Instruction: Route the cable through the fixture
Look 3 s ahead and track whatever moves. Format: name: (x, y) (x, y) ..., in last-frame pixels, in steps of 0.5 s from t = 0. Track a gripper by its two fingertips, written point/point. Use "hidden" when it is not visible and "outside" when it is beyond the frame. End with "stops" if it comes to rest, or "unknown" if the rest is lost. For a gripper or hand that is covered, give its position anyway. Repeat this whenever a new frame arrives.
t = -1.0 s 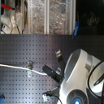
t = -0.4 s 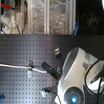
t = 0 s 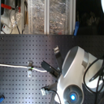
white cable with green mark: (51, 71) (49, 69) (47, 67) (46, 66) (44, 65) (44, 66) (45, 66)
robot's right gripper: (62, 73)/(62, 72) (58, 69)/(59, 68) (57, 68)/(57, 67) (56, 67)/(56, 66) (52, 66)/(53, 65) (53, 68)/(53, 67) (55, 68)/(55, 67)

